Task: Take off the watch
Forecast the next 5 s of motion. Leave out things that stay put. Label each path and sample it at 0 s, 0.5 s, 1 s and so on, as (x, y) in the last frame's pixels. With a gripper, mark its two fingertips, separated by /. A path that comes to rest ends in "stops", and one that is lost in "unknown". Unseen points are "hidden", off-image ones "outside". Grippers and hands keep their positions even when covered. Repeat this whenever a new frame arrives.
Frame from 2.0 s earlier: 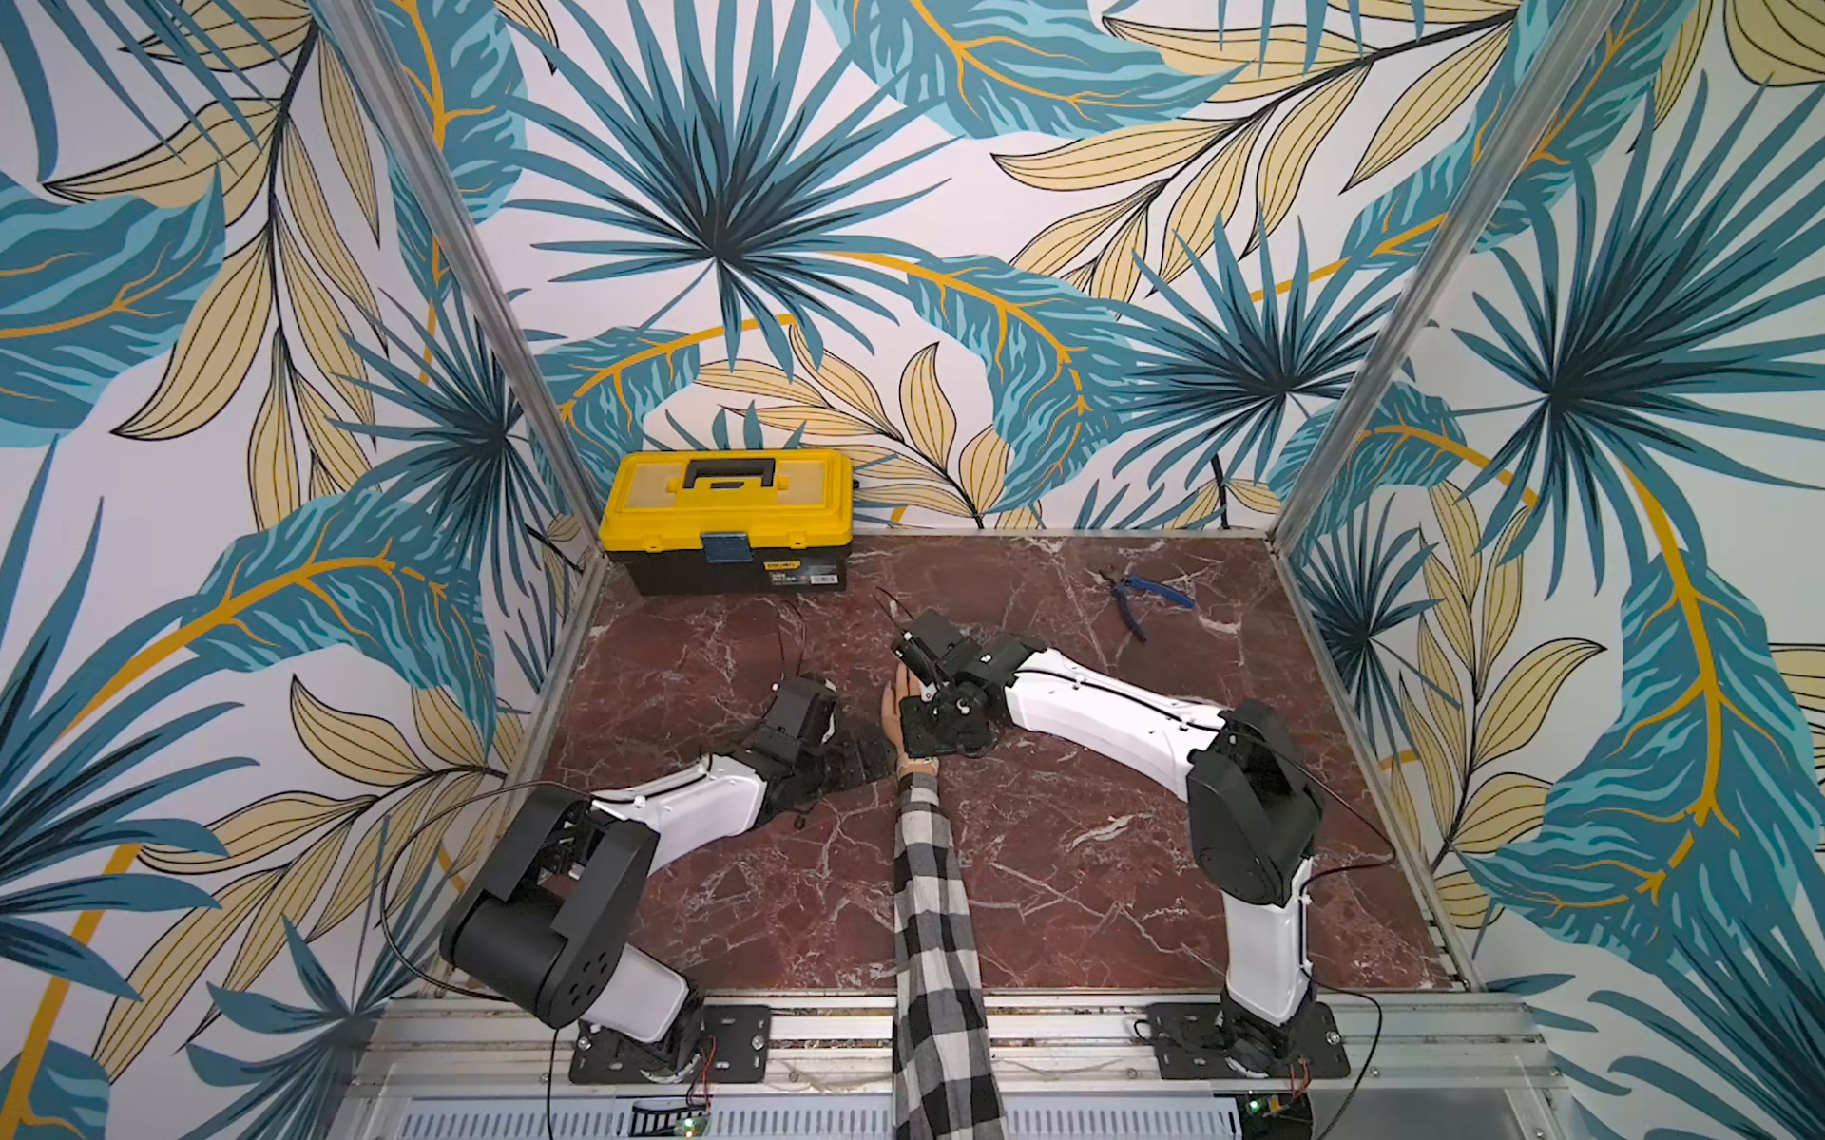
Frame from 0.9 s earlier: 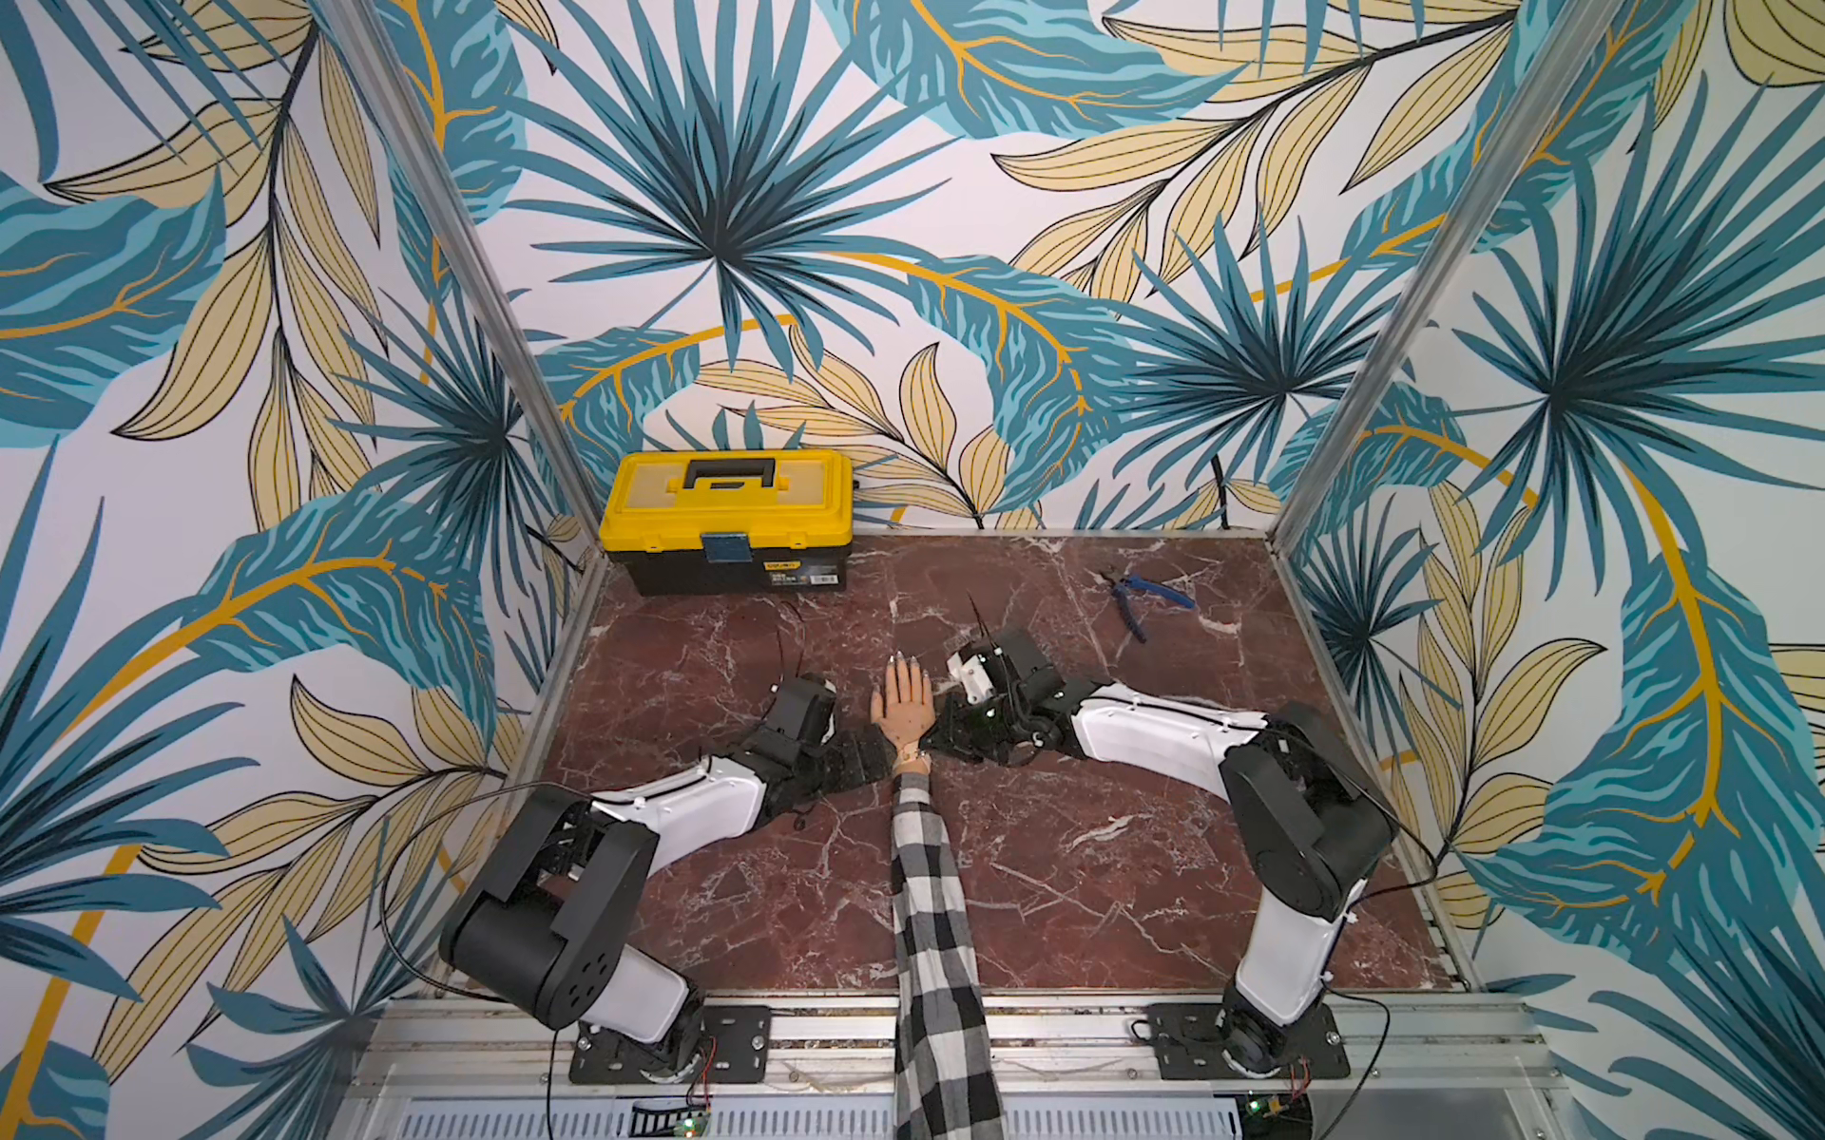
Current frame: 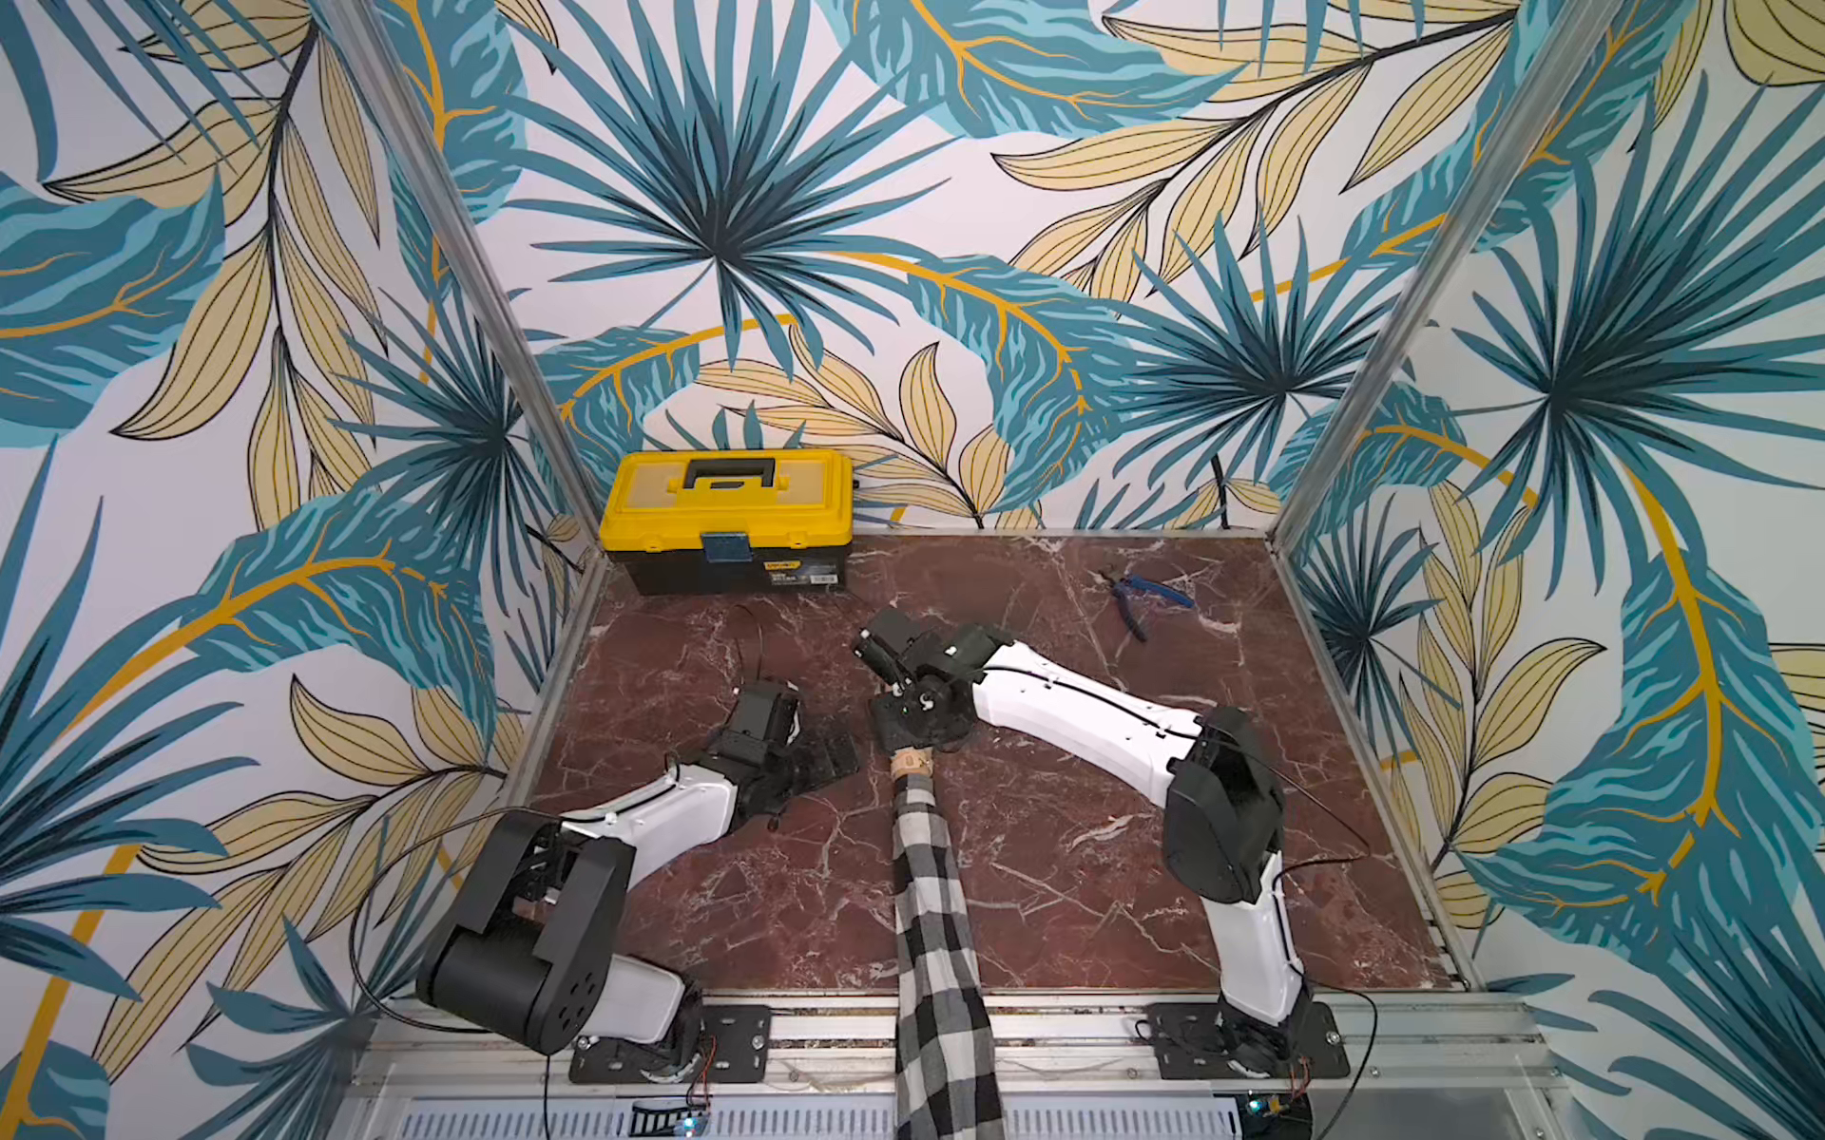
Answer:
left gripper: (858, 767)/(847, 735) (858, 767)/(847, 735) (860, 767)/(849, 735) (886, 771)/(875, 742) (900, 770)/(890, 742) (904, 768)/(896, 741) (908, 767)/(900, 741) (913, 767)/(906, 743) stops
right gripper: (890, 750)/(875, 715) (898, 764)/(884, 735) (902, 771)/(890, 742) (908, 766)/(901, 733) (908, 764)/(902, 730) (912, 761)/(907, 726) (915, 757)/(912, 723) (920, 755)/(919, 723) (933, 757)/(934, 728) (944, 760)/(946, 735) (948, 763)/(949, 739)

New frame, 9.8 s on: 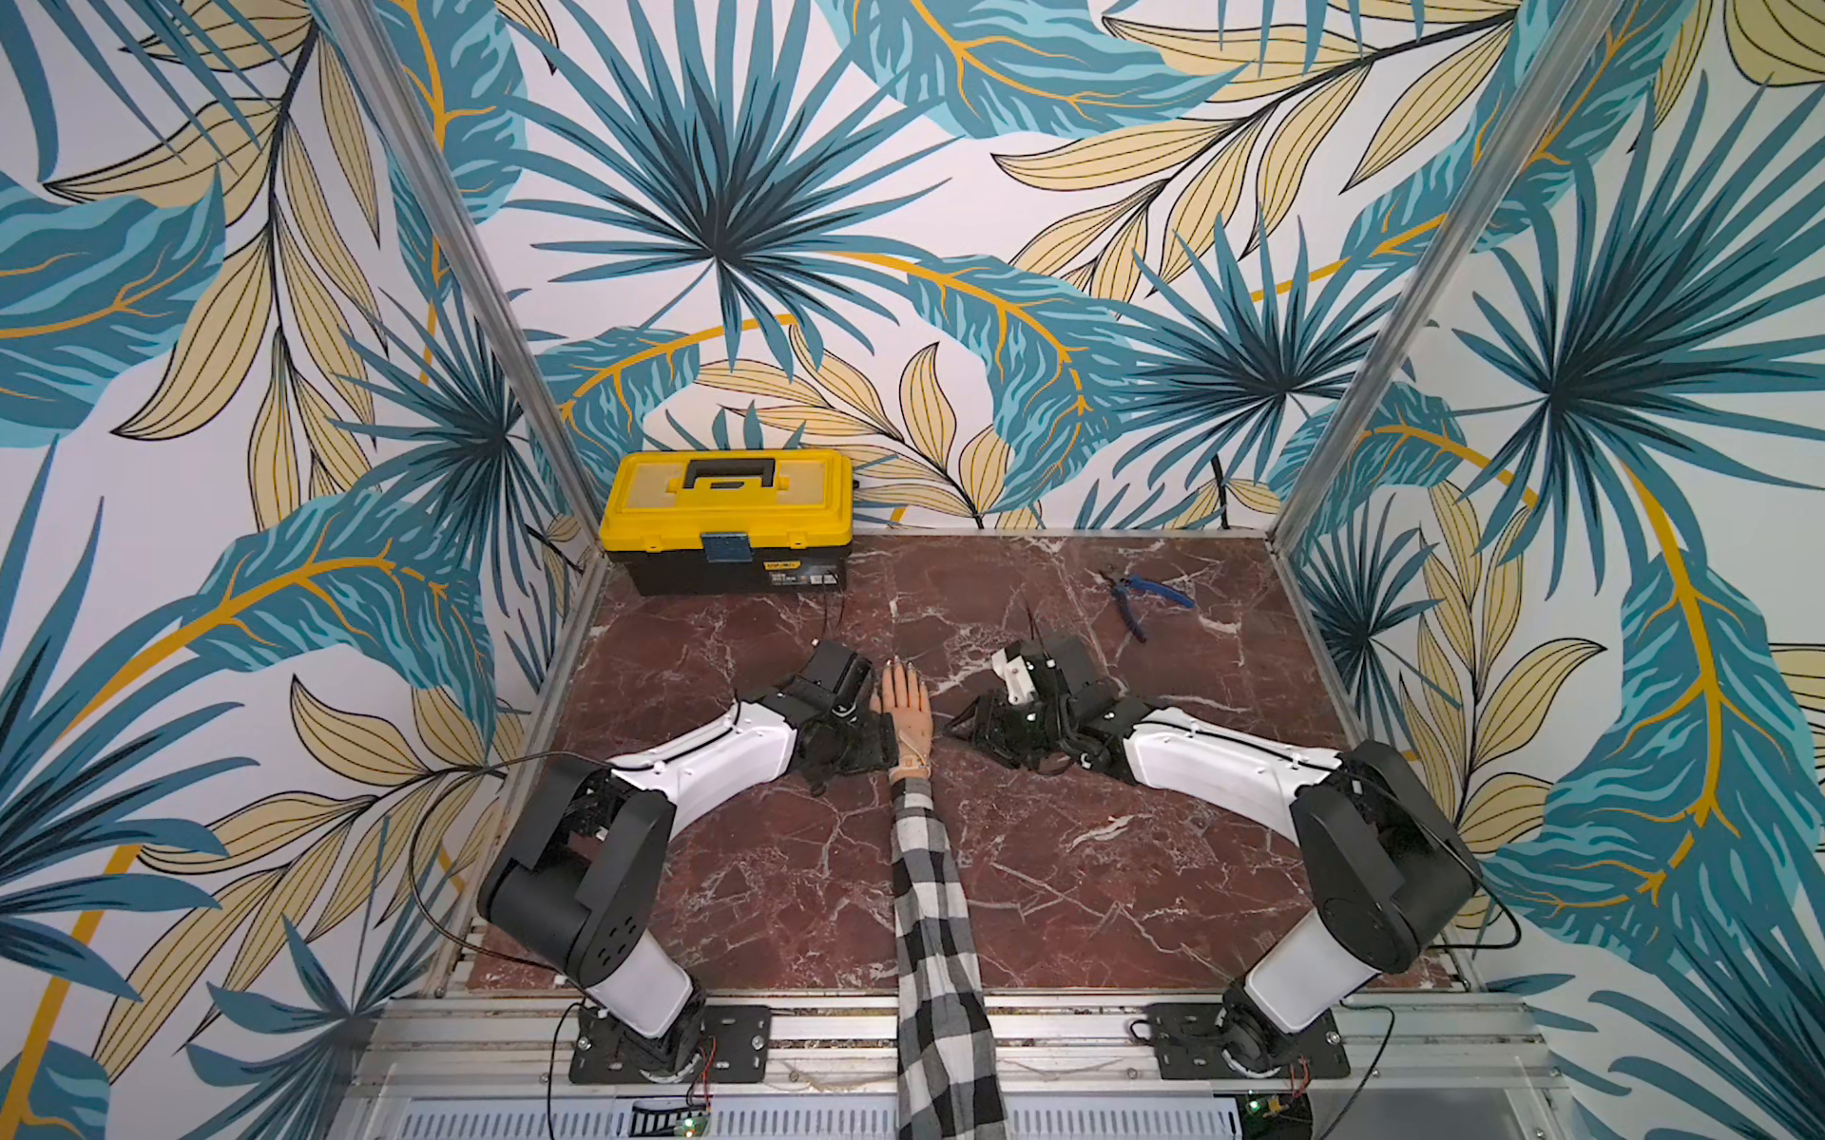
left gripper: (898, 758)/(893, 724) (888, 762)/(880, 728) (884, 764)/(875, 730) (890, 767)/(881, 736) (889, 767)/(881, 738) (885, 769)/(877, 738) (869, 772)/(861, 738) stops
right gripper: (950, 735)/(952, 724) (937, 737)/(940, 726) (930, 740)/(933, 729) (924, 743)/(926, 732) (909, 749)/(911, 741) stops

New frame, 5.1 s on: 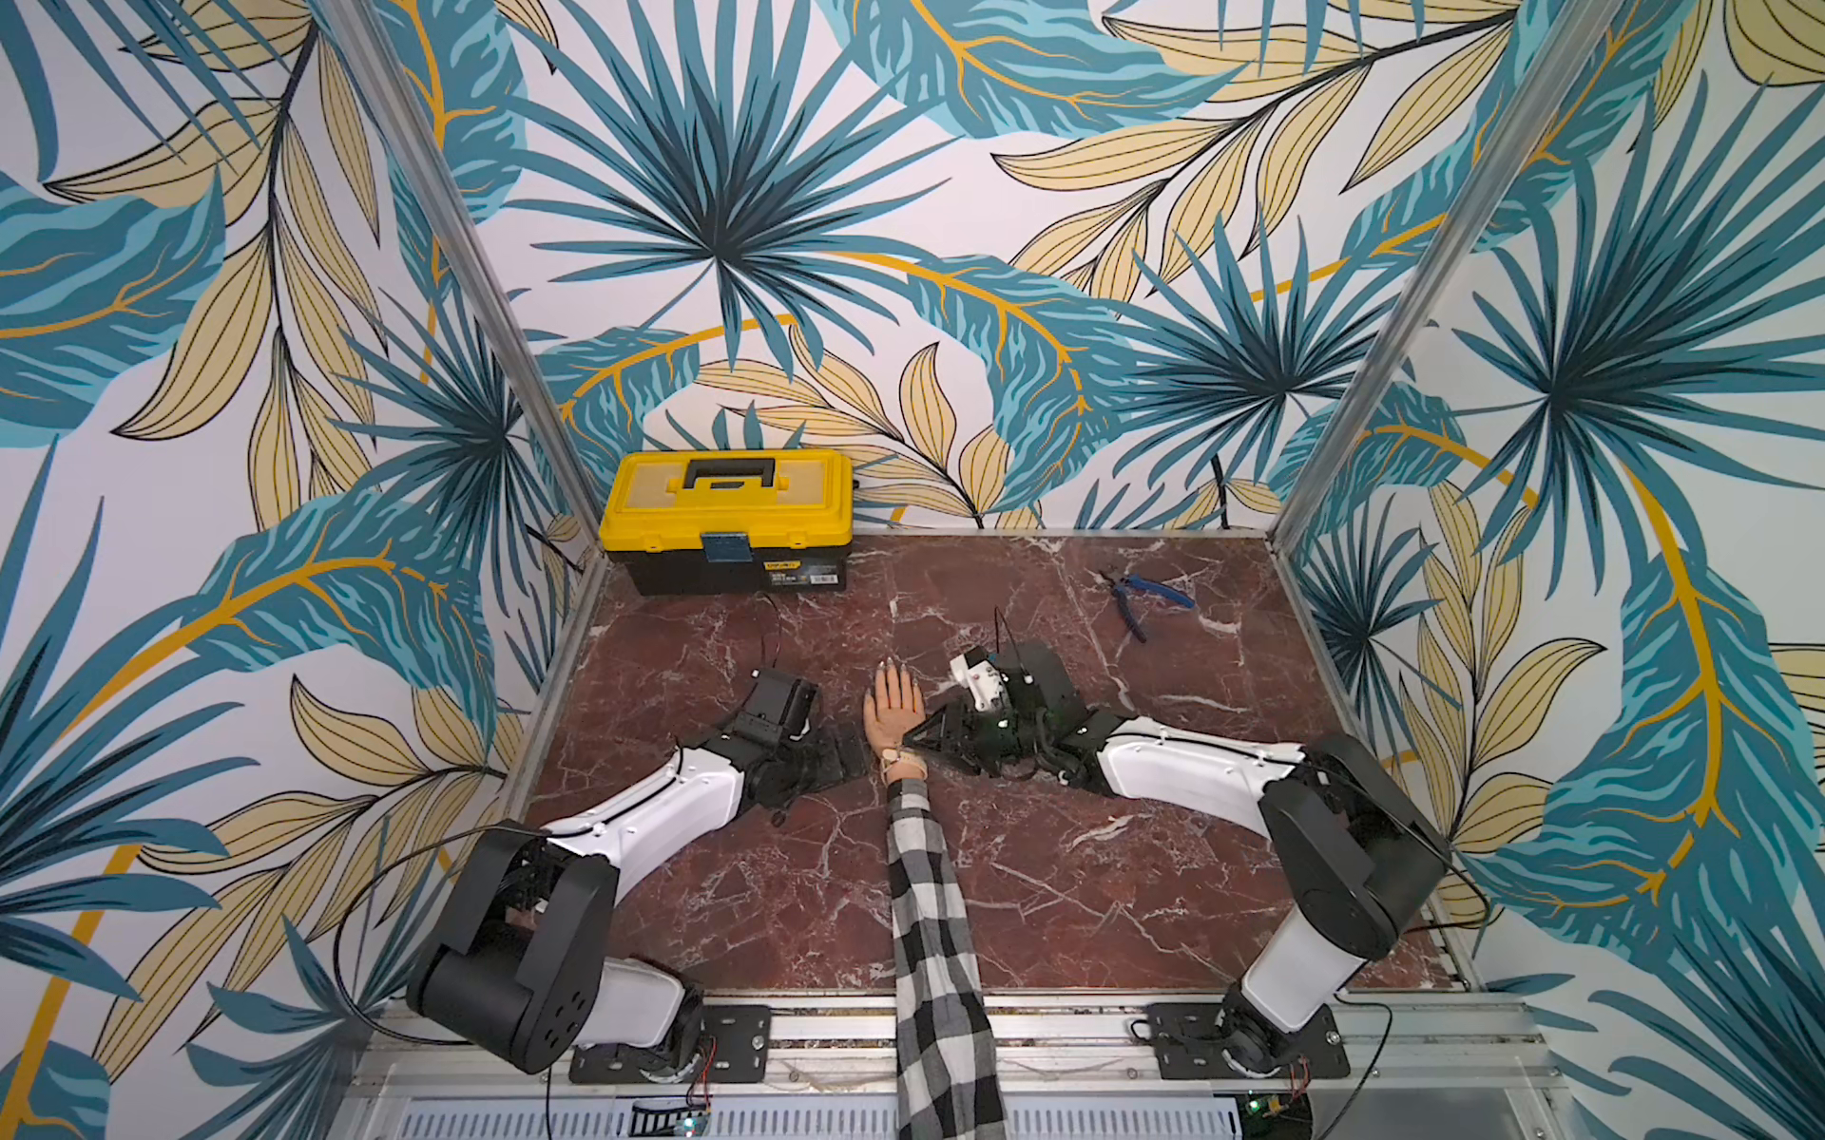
beige wristwatch: (898, 755) (898, 755) (897, 755) (893, 753) (893, 752) (893, 752) (895, 752) (906, 752) (923, 749) (952, 741) hidden
left gripper: (858, 772)/(850, 738) (858, 772)/(850, 738) (854, 769)/(846, 735) (850, 767)/(842, 733) (861, 750)/(850, 712) (893, 718)/(875, 684) (895, 744)/(875, 710) (889, 733)/(873, 699) (908, 718)/(891, 687) (886, 722)/(872, 687) (878, 730)/(864, 690)
right gripper: (901, 744)/(904, 735) (944, 784)/(941, 755) (926, 802)/(918, 773) (914, 793)/(906, 765) (912, 792)/(904, 764) (912, 792)/(904, 764) (912, 792)/(907, 764) (919, 788)/(913, 760) (926, 776)/(921, 748) (969, 754)/(969, 731) (1088, 732)/(1088, 715)

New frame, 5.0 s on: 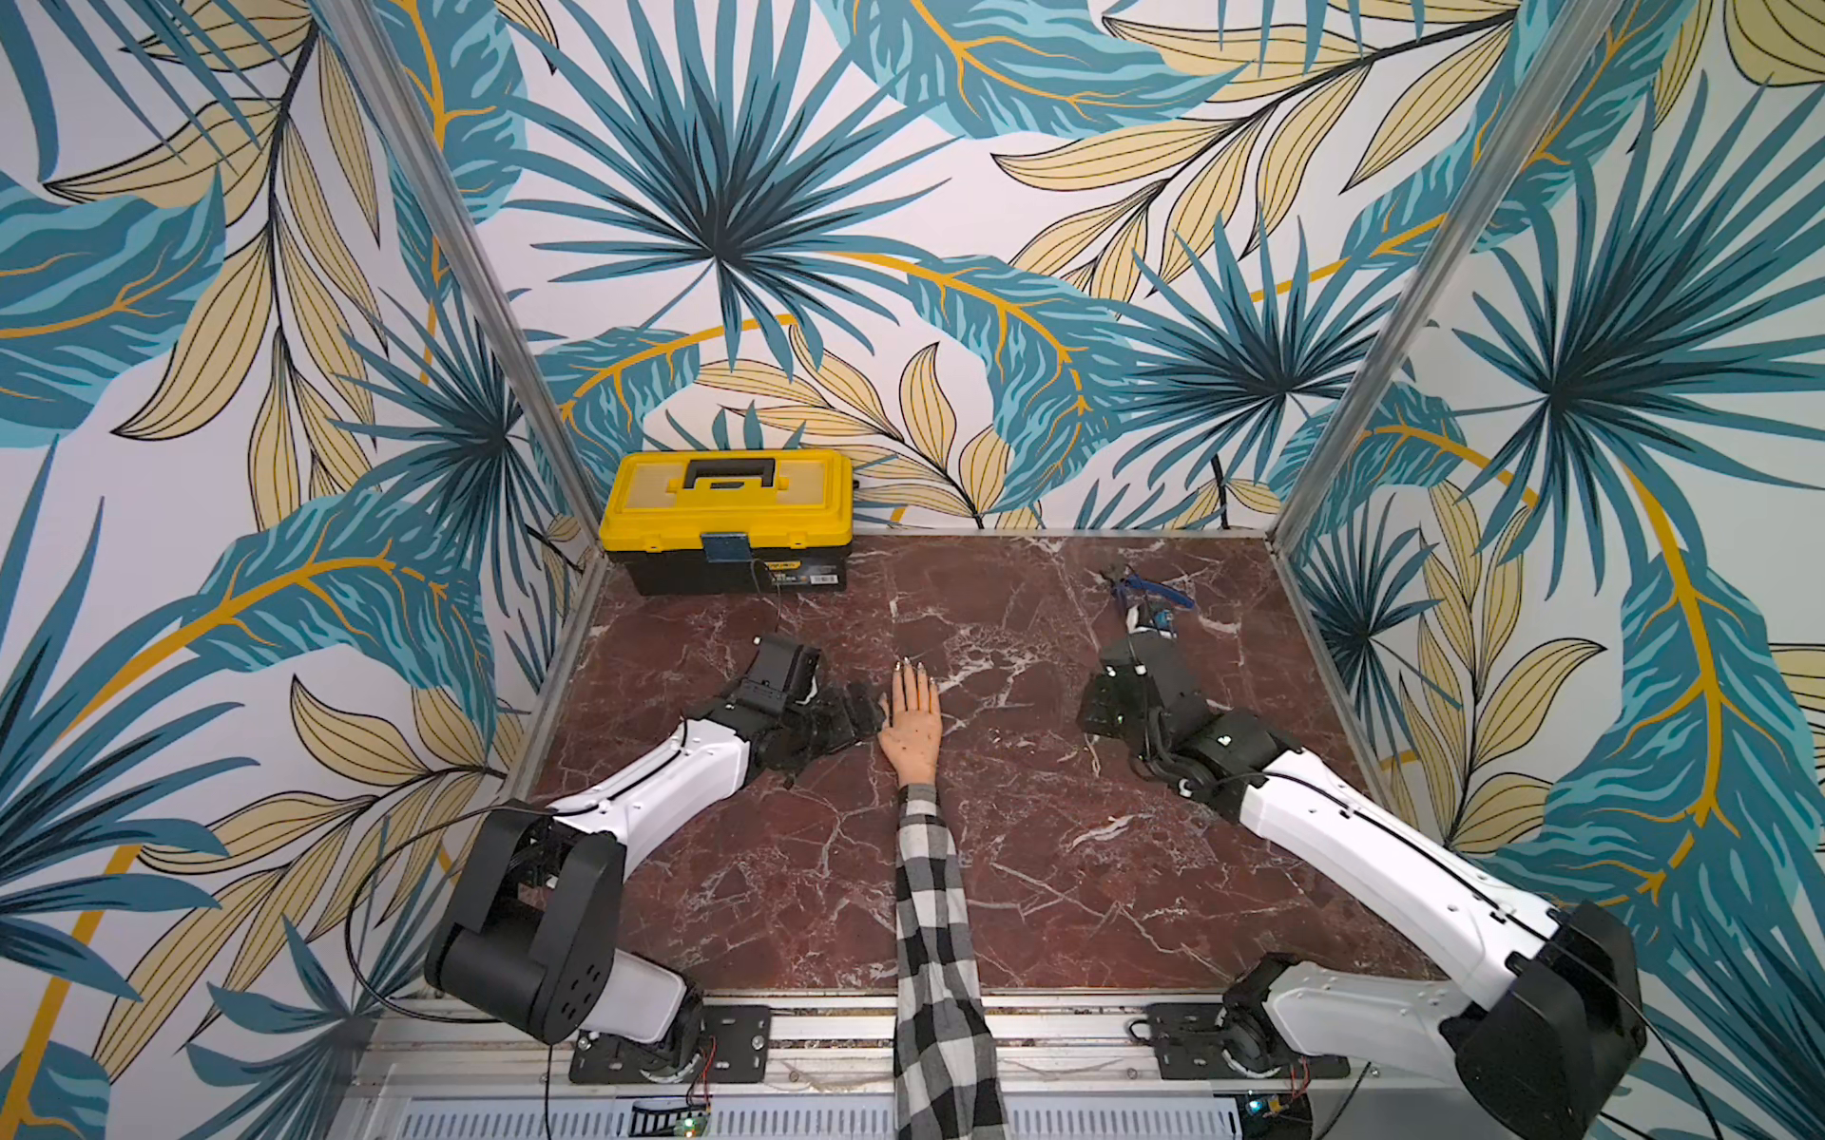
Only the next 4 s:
beige wristwatch: hidden (1192, 795) (1139, 792) (1082, 766) stops
left gripper: (878, 730)/(864, 690) (876, 738)/(861, 698) (877, 738)/(864, 699) (878, 738)/(867, 701) (878, 738)/(867, 701) (841, 678)/(838, 633) (770, 715)/(767, 667) (749, 731)/(740, 688) (758, 732)/(753, 690)
right gripper: (1084, 730)/(1084, 712) (1142, 762)/(1142, 745) (1082, 757)/(1076, 738) (1020, 727)/(1012, 702) (950, 667)/(947, 624) (1041, 653)/(1049, 604) (1164, 712)/(1175, 662) (1166, 731)/(1178, 691) (1149, 721)/(1155, 681)

